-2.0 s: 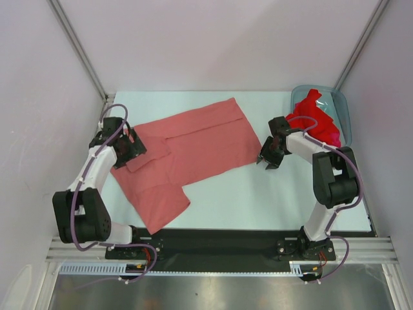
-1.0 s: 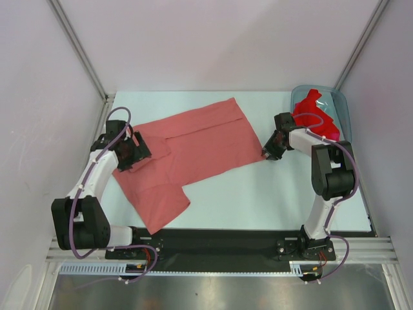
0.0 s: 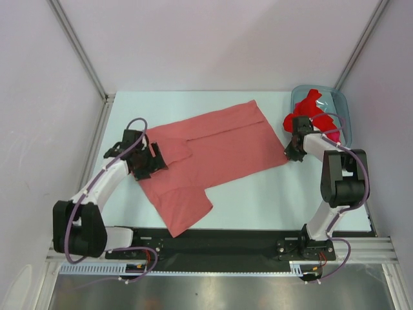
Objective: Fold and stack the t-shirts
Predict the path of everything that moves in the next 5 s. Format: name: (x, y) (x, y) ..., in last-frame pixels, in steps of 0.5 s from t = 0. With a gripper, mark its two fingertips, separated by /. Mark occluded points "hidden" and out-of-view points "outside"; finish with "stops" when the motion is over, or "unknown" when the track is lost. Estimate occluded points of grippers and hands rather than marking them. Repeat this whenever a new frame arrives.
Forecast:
salmon pink t-shirt: (206, 159) (206, 159) (206, 159) (206, 159) (206, 160) (206, 160) (205, 151) (203, 145) (202, 142) stops
robot's left gripper: (151, 176)/(167, 168) (152, 207)/(163, 199) (157, 220)/(164, 215) (160, 217)/(166, 212) (161, 214)/(161, 214) (160, 209)/(160, 209) (152, 180)/(152, 180) (143, 159)/(143, 159) (143, 151)/(143, 151) stops
robot's right gripper: (290, 159)/(290, 159) (287, 158)/(287, 158) (285, 158)/(285, 158) (285, 157)/(285, 157) (286, 160)/(286, 160) (288, 161)/(288, 161) (281, 143)/(281, 143) (276, 130)/(276, 130) (271, 124)/(271, 124) stops

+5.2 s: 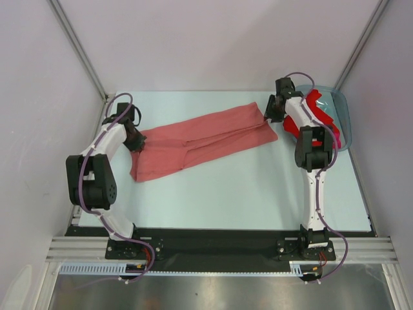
robot's left gripper: (141, 149)/(141, 149) (127, 153)/(142, 141) (146, 167)/(149, 164) (147, 174)/(149, 173) (142, 161)/(149, 155) (148, 159)/(154, 155) (150, 161)/(156, 157) (150, 161)/(156, 157) (150, 161)/(156, 157) (150, 162)/(157, 158) (149, 170)/(155, 165)
robot's right gripper: (266, 120)/(272, 122) (267, 115)/(279, 119) (269, 133)/(271, 134) (272, 140)/(273, 140) (234, 127)/(239, 129) (198, 147)/(198, 147) (188, 155)/(188, 155) (187, 152)/(187, 152) (187, 146)/(187, 146) (189, 143)/(189, 143) (185, 148)/(188, 149)

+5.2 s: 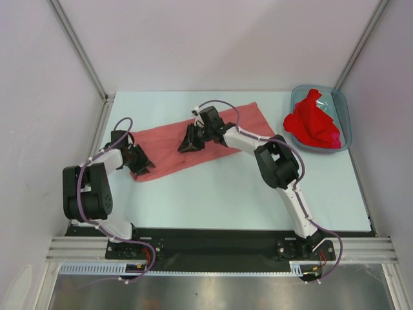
salmon pink t-shirt: (201, 141) (201, 141) (201, 141) (201, 141) (201, 141) (201, 141) (201, 141) (201, 141) (200, 141) (200, 146) (198, 158)
robot's left gripper: (149, 171)/(154, 166) (149, 171)/(154, 166) (149, 171)/(154, 166) (146, 175)/(153, 169) (135, 176)/(146, 165) (133, 190)/(138, 179) (135, 185)/(139, 177) (137, 181)/(138, 179) (135, 176)/(135, 176) (127, 164)/(127, 164) (123, 152)/(123, 152)
robot's right gripper: (180, 151)/(182, 151) (196, 151)/(197, 153) (208, 139)/(209, 141) (207, 131)/(210, 135) (245, 123)/(257, 129) (263, 138)/(273, 144) (263, 138)/(273, 145) (264, 139)/(271, 143) (269, 144)/(269, 144) (271, 166)/(271, 166) (253, 202)/(254, 202)

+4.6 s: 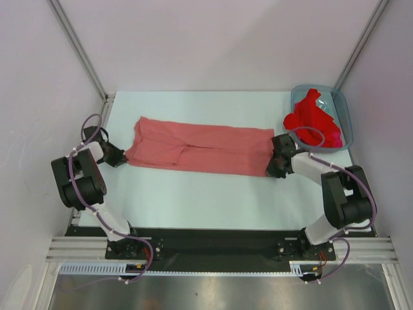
salmon pink t-shirt: (200, 148) (197, 161) (197, 161) (197, 161) (197, 161) (197, 161) (197, 161) (197, 160) (212, 151) (223, 145) (224, 145)
robot's left gripper: (127, 161)/(127, 161) (121, 152)/(123, 149) (114, 160)/(123, 150) (125, 167)/(131, 159) (126, 165)/(131, 158) (127, 166)/(132, 159) (127, 165)/(132, 158) (127, 164)/(132, 157) (128, 165)/(133, 157) (150, 140)/(156, 133) (162, 120)/(166, 115)
robot's right gripper: (269, 175)/(269, 175) (252, 207)/(256, 208) (234, 166)/(253, 168) (194, 124)/(204, 122) (192, 128)/(197, 127) (194, 132)/(198, 131) (197, 133)/(198, 133) (195, 135)/(195, 135) (211, 122)/(211, 122) (230, 118)/(234, 119) (242, 118)/(253, 121)

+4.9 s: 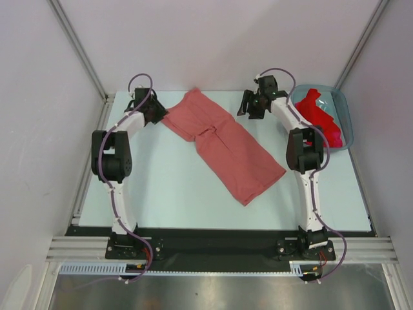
salmon pink t-shirt: (224, 145) (224, 145) (224, 145) (222, 145) (222, 145) (222, 145) (222, 145) (222, 145) (218, 149) (210, 158) (202, 167)
robot's left gripper: (163, 117)/(167, 113) (159, 124)/(164, 120) (159, 116)/(159, 115) (151, 105)/(156, 97) (157, 128)/(169, 119) (210, 189)/(222, 181) (236, 204)/(243, 196) (241, 205)/(246, 199) (238, 206)/(238, 206) (199, 223)/(199, 223) (178, 231)/(178, 231)
robot's right gripper: (238, 115)/(248, 118) (241, 134)/(253, 136) (231, 177)/(246, 175) (240, 175)/(257, 176) (272, 156)/(288, 164) (275, 153)/(291, 161) (274, 154)/(289, 161) (271, 159)/(287, 166) (267, 164)/(283, 170) (251, 194)/(267, 196) (244, 217)/(257, 220)

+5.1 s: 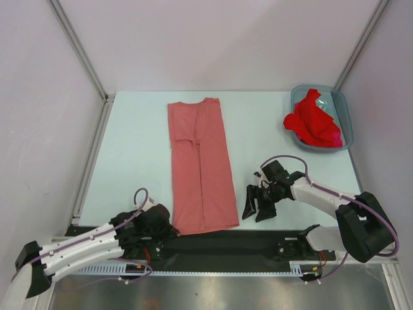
salmon pink t-shirt: (201, 167) (201, 167) (201, 167) (201, 166) (201, 158) (200, 148) (199, 143) (199, 141) stops
robot's left gripper: (177, 232)/(177, 232) (177, 232)/(177, 232) (176, 231)/(176, 231) (180, 226)/(180, 226) (177, 207)/(177, 207) (173, 172)/(173, 172) (176, 153)/(176, 153) (175, 150)/(175, 150) (175, 147)/(175, 147) (175, 146)/(175, 146) (165, 148)/(175, 141)
robot's right gripper: (243, 218)/(255, 220) (232, 221)/(242, 223) (233, 221)/(237, 222) (236, 222)/(236, 222) (231, 195)/(231, 195) (226, 163)/(226, 163) (224, 146)/(224, 146) (223, 142)/(223, 142) (224, 140)/(224, 140) (223, 138)/(223, 138) (225, 131)/(230, 135)

